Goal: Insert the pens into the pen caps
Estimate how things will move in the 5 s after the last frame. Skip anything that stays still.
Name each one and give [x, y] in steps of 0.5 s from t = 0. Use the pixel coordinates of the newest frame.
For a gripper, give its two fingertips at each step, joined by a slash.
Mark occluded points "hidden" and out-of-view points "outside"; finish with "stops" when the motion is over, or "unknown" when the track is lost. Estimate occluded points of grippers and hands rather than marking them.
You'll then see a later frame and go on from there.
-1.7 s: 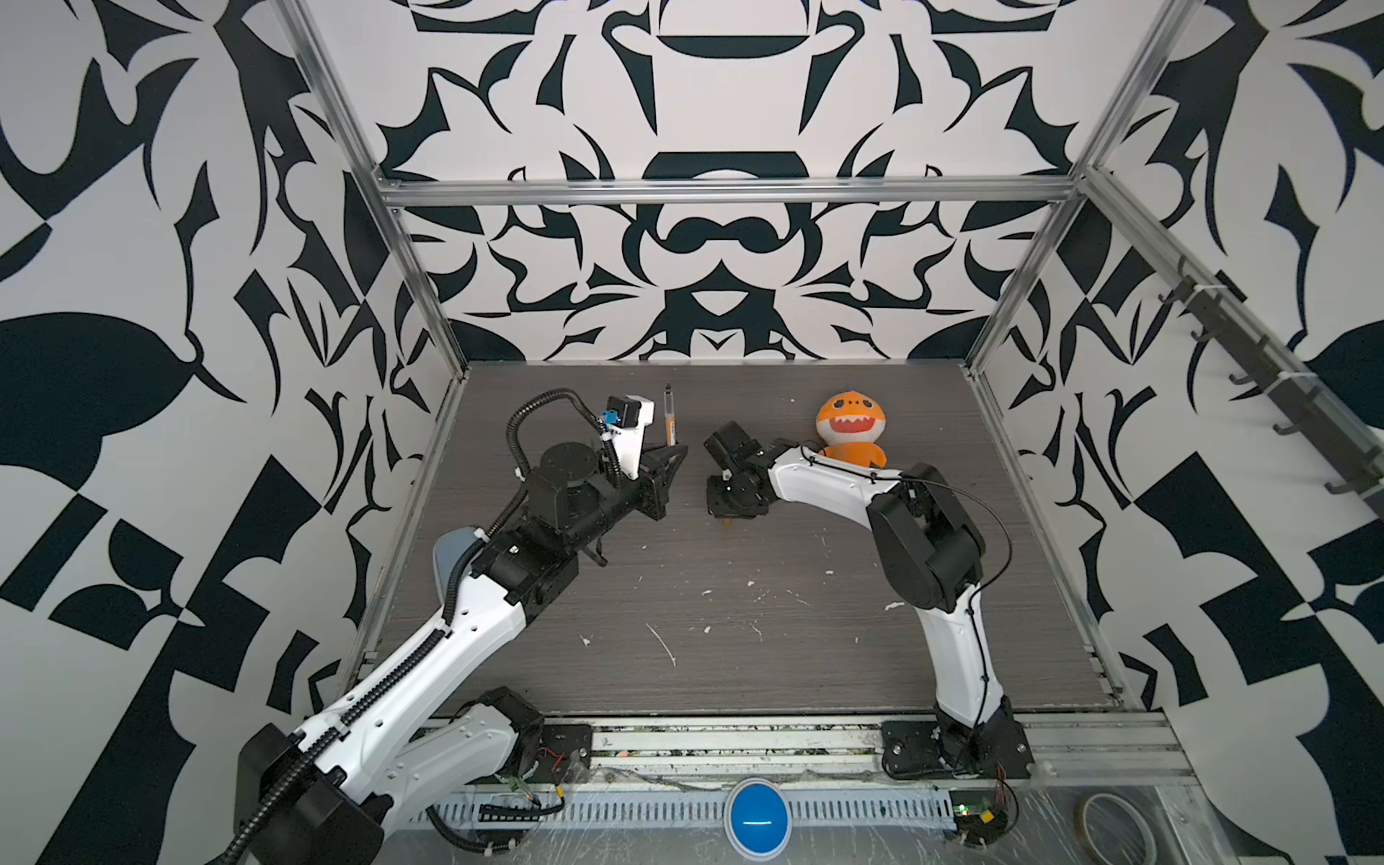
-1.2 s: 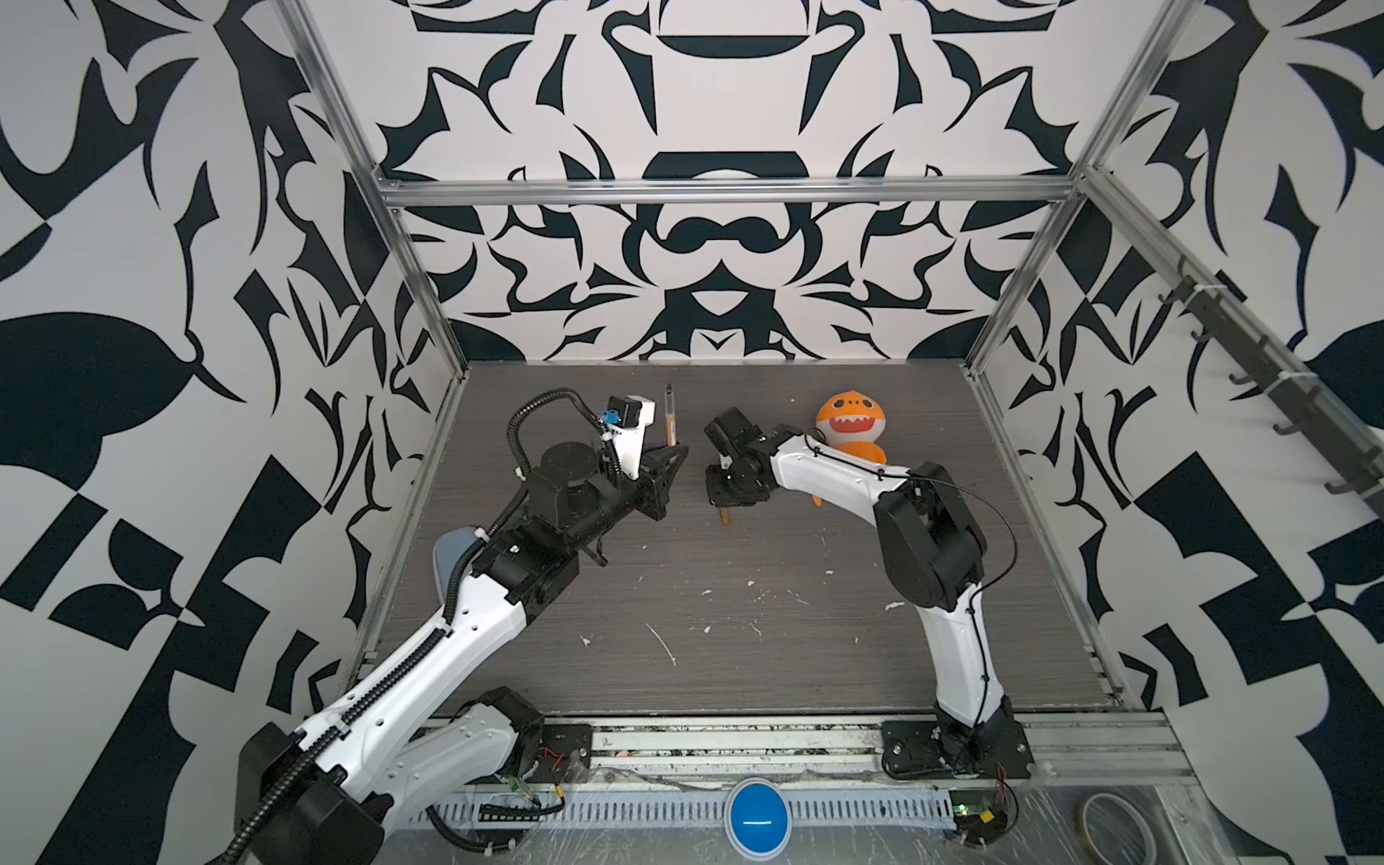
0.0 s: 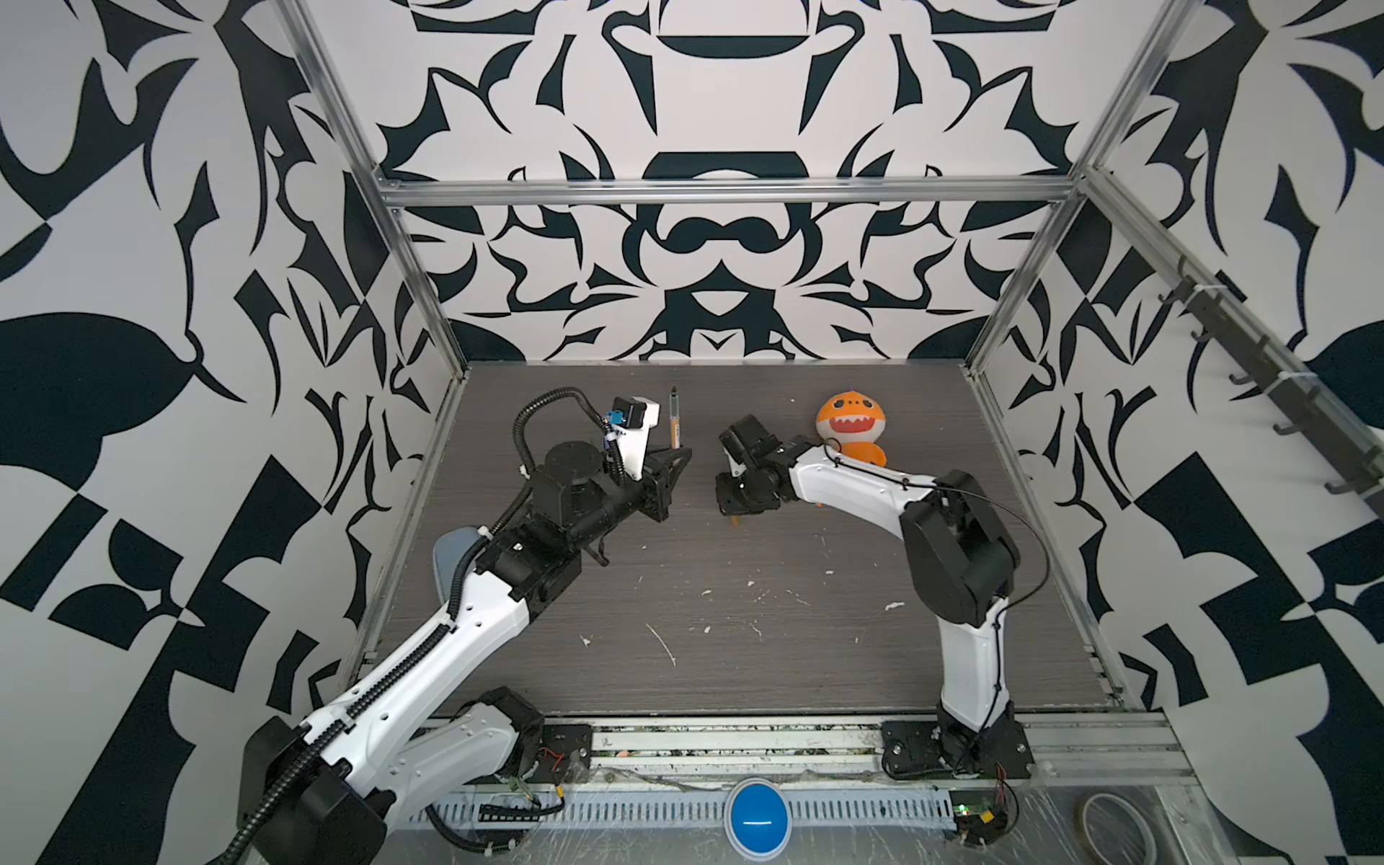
beige pen: [675, 422] [716, 449] [737, 465] [743, 469] [744, 469] [744, 469] [746, 471] [746, 473] [746, 476] [746, 480] [748, 452]
orange pen cap: [733, 515] hidden [792, 424] [772, 412] [757, 416] [755, 419] [761, 418] [759, 424] [757, 435] [752, 452] [757, 424]
robot's left gripper: [684, 449]/[690, 452] [719, 478]/[724, 481] [742, 497]/[746, 502] [745, 501]/[749, 506] [746, 502]/[749, 507] [746, 502]/[750, 507] [747, 504]/[751, 509] [747, 504]/[752, 509] [748, 505]/[752, 510] [747, 507]/[751, 511] [751, 482]/[756, 486]
robot's right gripper: [725, 504]/[731, 503] [780, 485]/[786, 485] [800, 412]/[805, 411] [771, 391]/[775, 390] [756, 400]/[760, 399] [756, 401]/[761, 400] [760, 400]/[765, 399] [755, 408]/[760, 406] [755, 420]/[759, 419] [749, 440]/[754, 439] [752, 455]/[760, 452]

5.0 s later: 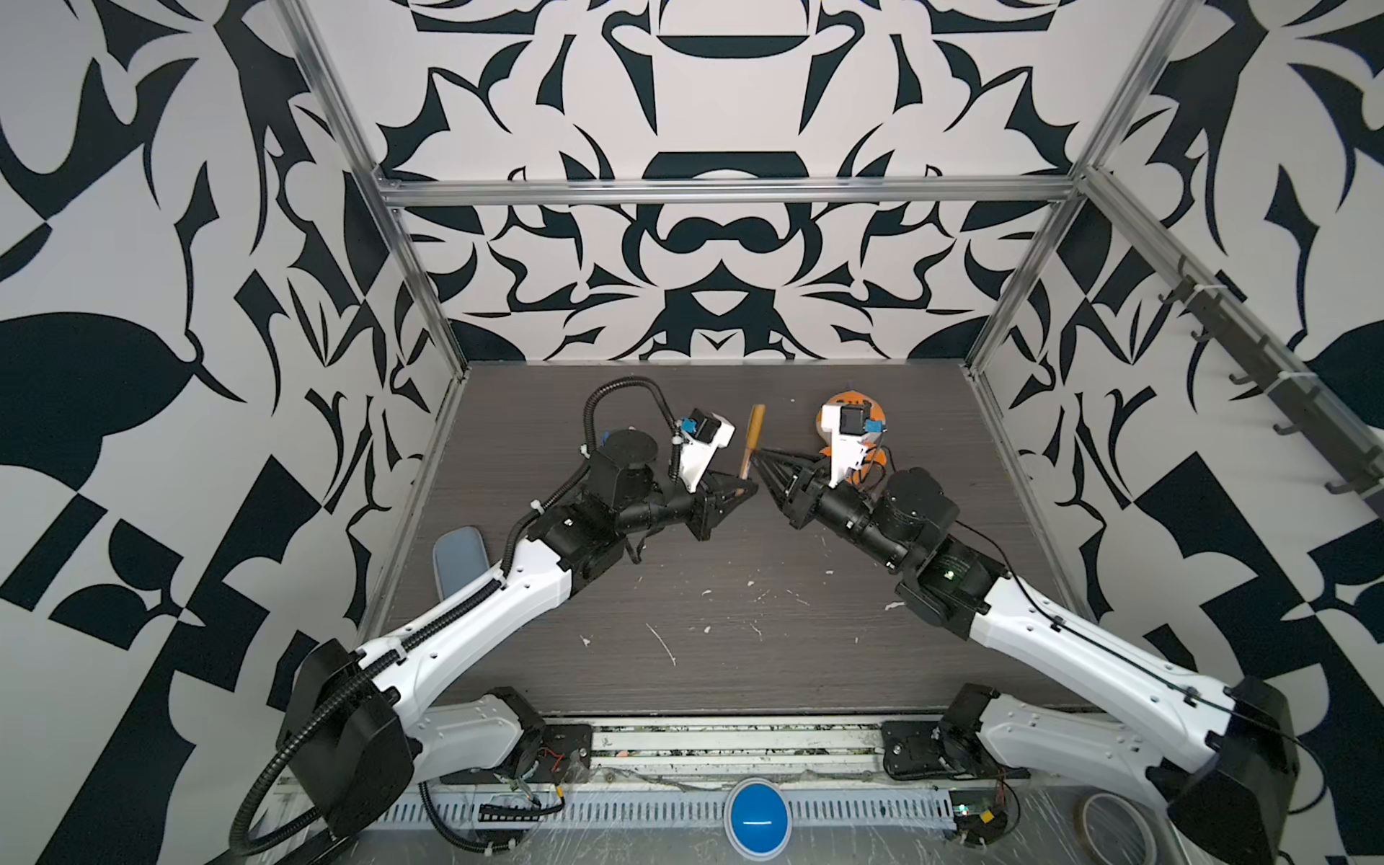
beige pen: [748, 452] [740, 441] [733, 433] [730, 434] [730, 447] [731, 454] [734, 451] [732, 448] [702, 465] hidden hidden
orange pen cap: [757, 424] [747, 414] [739, 407] [734, 410] [735, 424] [737, 430] [741, 427] [738, 424] [705, 439] hidden hidden
robot's left gripper: [751, 482]/[756, 486] [739, 459]/[744, 463] [737, 458]/[743, 463] [737, 459]/[742, 463] [731, 473]/[736, 477] [731, 478]/[736, 482] [733, 472]/[738, 476] [731, 468]/[736, 472] [705, 484]/[710, 487] [684, 481]/[690, 482] [667, 461]/[672, 460]
robot's right gripper: [752, 456]/[760, 452] [768, 462]/[779, 457] [746, 406]/[762, 399] [731, 392]/[738, 390] [731, 412]/[736, 410] [732, 421]/[737, 419] [737, 419]/[741, 417] [733, 418]/[737, 416] [749, 447]/[765, 441] [812, 479]/[831, 477] [823, 517]/[838, 518]

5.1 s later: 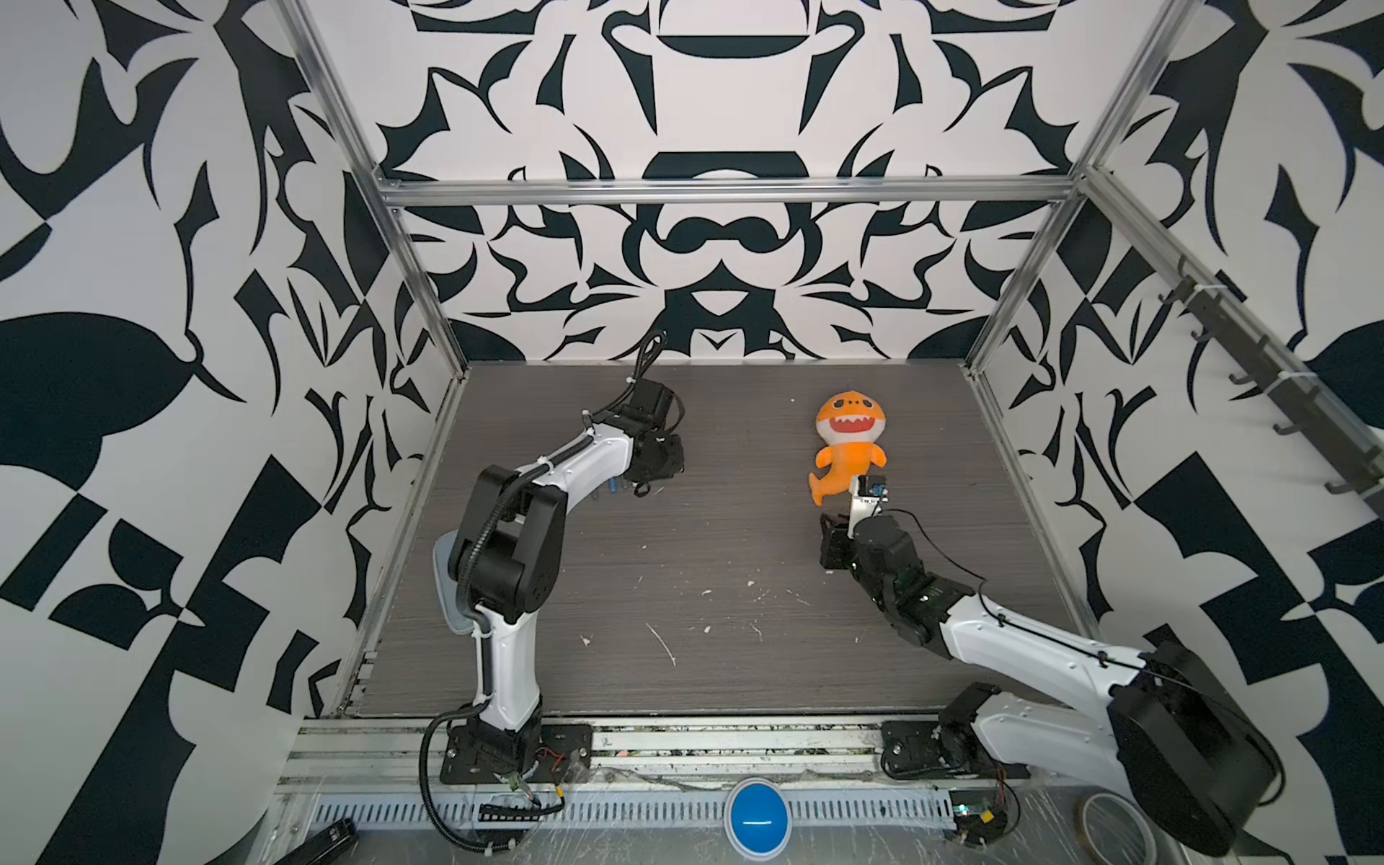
robot's left gripper: [664, 467]/[669, 467] [661, 485]/[666, 484] [656, 481]/[666, 479] [656, 468]/[667, 466] [633, 437]/[652, 436] [611, 464]/[664, 472] [583, 486]/[637, 493] [543, 489]/[599, 497] [533, 488]/[586, 491] stops
robot's right gripper: [822, 517]/[837, 518] [817, 517]/[831, 519] [808, 519]/[820, 520] [807, 519]/[820, 520] [806, 518]/[819, 518] [812, 511]/[834, 510] [803, 472]/[857, 468] [806, 504]/[860, 487] [814, 511]/[869, 489] [846, 501]/[901, 486] [858, 515]/[913, 507]

